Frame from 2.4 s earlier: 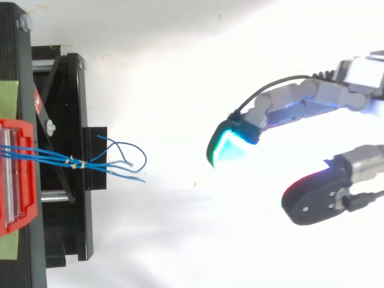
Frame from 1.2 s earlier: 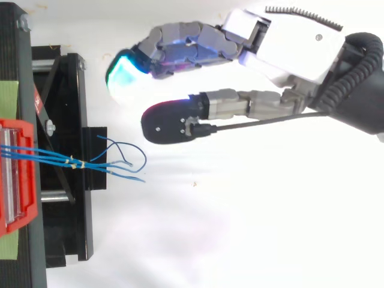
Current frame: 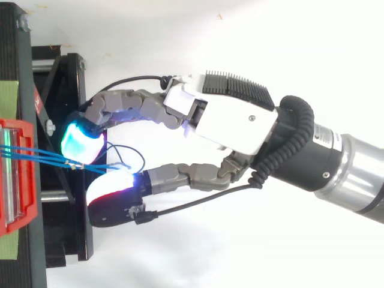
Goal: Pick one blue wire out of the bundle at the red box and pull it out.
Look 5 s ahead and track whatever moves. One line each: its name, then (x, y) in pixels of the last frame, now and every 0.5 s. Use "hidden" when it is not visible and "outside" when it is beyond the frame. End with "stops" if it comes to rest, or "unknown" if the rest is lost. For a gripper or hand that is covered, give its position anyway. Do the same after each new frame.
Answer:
blue wire: (96, 166) (96, 166) (96, 165) (96, 165) (95, 165) (91, 164) (99, 182) (112, 207) (124, 217) (126, 220) (125, 228)
blue wire: (81, 160) (81, 160) (81, 160) (80, 161) (79, 161) (78, 160) (86, 177) (96, 202) (106, 211) (108, 213) (104, 219)
blue wire: (78, 166) (78, 166) (78, 166) (78, 166) (78, 165) (77, 164) (84, 182) (94, 207) (105, 217) (107, 219) (104, 228)
robot's hand: (109, 160) (99, 167) (102, 162) (115, 161) (106, 159) (98, 156) (106, 165) (146, 206) (164, 222) (163, 223) (171, 232)

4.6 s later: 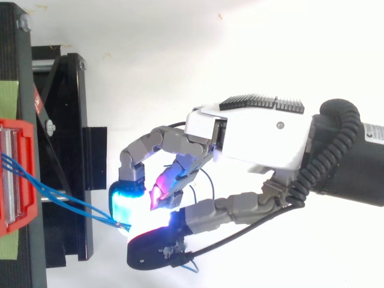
blue wire: (126, 220) (125, 229) (125, 233) (120, 239) (111, 244) (102, 250) (99, 255) (100, 259) (103, 256) (107, 253) (119, 245)
blue wire: (108, 214) (101, 217) (87, 205) (81, 193) (81, 182) (80, 171) (81, 167) (82, 167) stops
blue wire: (107, 220) (104, 228) (105, 229) (100, 230) (91, 230) (82, 231) (77, 230) (77, 227) (76, 224) (75, 220) (75, 216)
robot's hand: (165, 225) (170, 235) (173, 240) (169, 242) (140, 237) (136, 252) (138, 266) (140, 277) outside (156, 278) (174, 265)

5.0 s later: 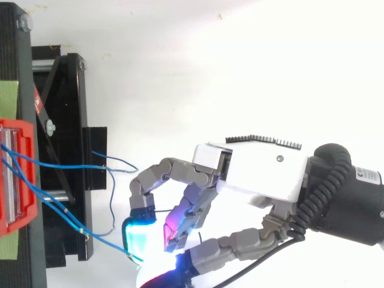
blue wire: (119, 245) (121, 238) (139, 192) (162, 158) (138, 154) stops
blue wire: (84, 166) (84, 166) (82, 164) (71, 167) (87, 155) (87, 157) (87, 158) (86, 158) (86, 158) stops
blue wire: (75, 216) (77, 212) (81, 177) (81, 175) (86, 163) stops
robot's hand: (174, 265) (172, 253) (219, 214) (250, 194) (233, 208) stops

